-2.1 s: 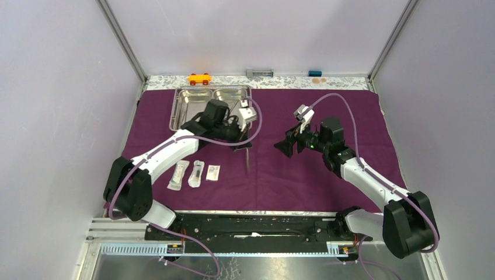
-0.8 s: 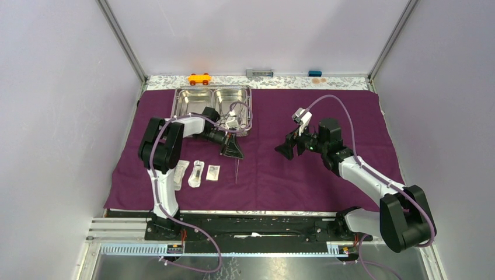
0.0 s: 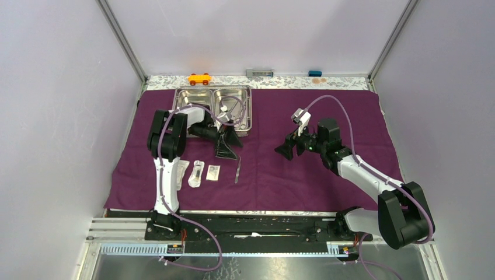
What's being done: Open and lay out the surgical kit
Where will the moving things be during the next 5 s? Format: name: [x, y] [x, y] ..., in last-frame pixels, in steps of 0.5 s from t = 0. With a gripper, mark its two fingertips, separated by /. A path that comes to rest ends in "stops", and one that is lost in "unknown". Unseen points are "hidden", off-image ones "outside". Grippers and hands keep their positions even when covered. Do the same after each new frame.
robot's left gripper: [244, 148]/[239, 159] [240, 145]/[235, 155] [230, 121]/[240, 136] [195, 121]/[214, 130] [171, 123]/[192, 126] [175, 124]/[195, 127] [178, 124]/[197, 128] [179, 126]/[198, 129] [180, 127]/[199, 130] [183, 129]/[201, 132] [186, 129]/[203, 132]
robot's right gripper: [275, 150]/[285, 138] [275, 149]/[285, 138] [275, 150]/[284, 139] [243, 152]/[250, 144] [235, 161]/[241, 155] [235, 159]/[239, 154] [238, 157]/[239, 156] [239, 157]/[239, 157] [234, 155]/[234, 155] [226, 159]/[226, 158] [231, 160]/[231, 160]

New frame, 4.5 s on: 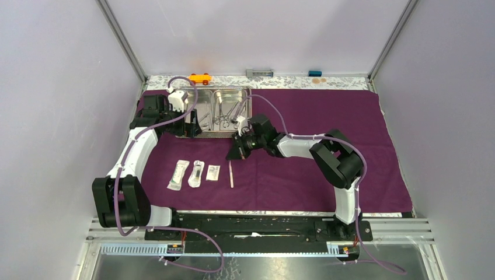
slim steel tweezers: [230, 173] [234, 173] [238, 173] stops
robot's right gripper: [226, 158]/[226, 158] [231, 160]/[231, 160] [234, 158]/[234, 158] [237, 161]/[238, 160] [239, 162]/[240, 159] [240, 161]/[242, 159] [242, 161]/[243, 159] [243, 161]/[243, 160] [243, 160]/[243, 160] [242, 161]/[242, 161] [240, 160]/[243, 153]

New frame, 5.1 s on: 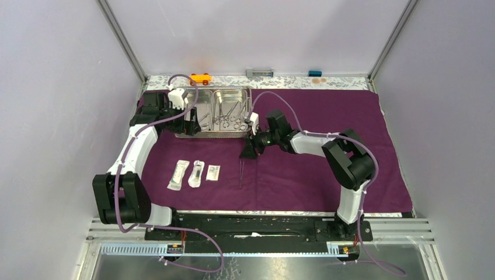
slim steel tweezers: hidden [184, 118] [184, 118] [184, 118] [184, 118] [184, 118] [188, 117] [193, 116] [219, 132] [246, 157] [253, 169]
robot's left gripper: [182, 126]/[201, 130] [183, 111]/[200, 113] [185, 107]/[197, 110] [186, 108]/[194, 110] [185, 113]/[192, 115] [188, 115]/[190, 115] [192, 114]/[192, 114] [196, 102]/[196, 102] [233, 121]/[233, 121] [256, 149]/[256, 149] [257, 160]/[257, 160]
robot's right gripper: [239, 157]/[243, 149] [254, 141]/[261, 128] [273, 141]/[280, 130] [275, 142]/[282, 131] [277, 142]/[283, 133] [278, 143]/[284, 133] [278, 143]/[284, 133] [278, 142]/[283, 134] [277, 138]/[284, 130] [293, 133]/[305, 123] [302, 135]/[316, 127]

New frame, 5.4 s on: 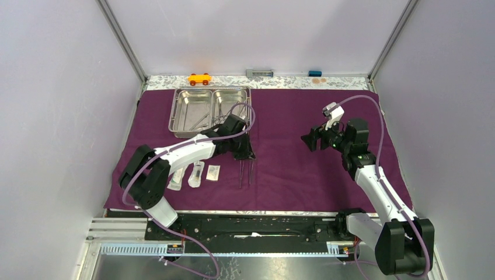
robot's left gripper: [255, 158]/[255, 158] [251, 160]/[251, 160] [251, 161]/[251, 161] [250, 164]/[250, 164] [249, 164]/[252, 164] [244, 150]/[253, 149] [208, 116]/[220, 115] [196, 114]/[207, 116] [193, 116]/[205, 120] [197, 116]/[203, 117] [199, 112]/[200, 112]
robot's right gripper: [302, 137]/[315, 129] [301, 137]/[314, 129] [301, 138]/[314, 130] [301, 138]/[314, 130] [300, 139]/[313, 131] [300, 139]/[313, 131] [299, 140]/[311, 132] [298, 145]/[310, 135] [301, 148]/[313, 139] stops

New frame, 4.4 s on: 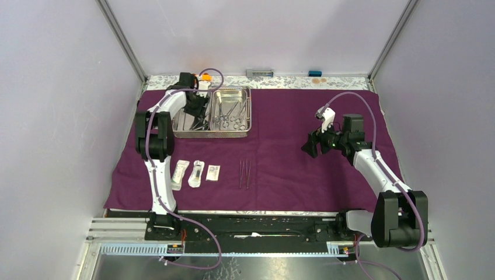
robot's left gripper: [197, 116]/[203, 118] [198, 112]/[200, 113] [198, 108]/[198, 108] [193, 105]/[196, 105] [188, 107]/[197, 108] [187, 121]/[198, 127] [190, 124]/[199, 131] [188, 122]/[198, 131] [188, 116]/[196, 122] [186, 105]/[193, 109] [182, 113]/[190, 122]

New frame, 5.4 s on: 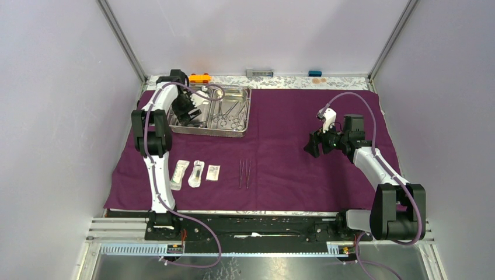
robot's left gripper: [181, 115]/[186, 126] [180, 115]/[184, 127] [181, 114]/[184, 124] [181, 107]/[185, 115] [182, 101]/[189, 111] [178, 110]/[181, 125] [179, 110]/[181, 125] [179, 110]/[181, 124] [180, 103]/[183, 113] [180, 95]/[185, 105] [180, 98]/[189, 110]

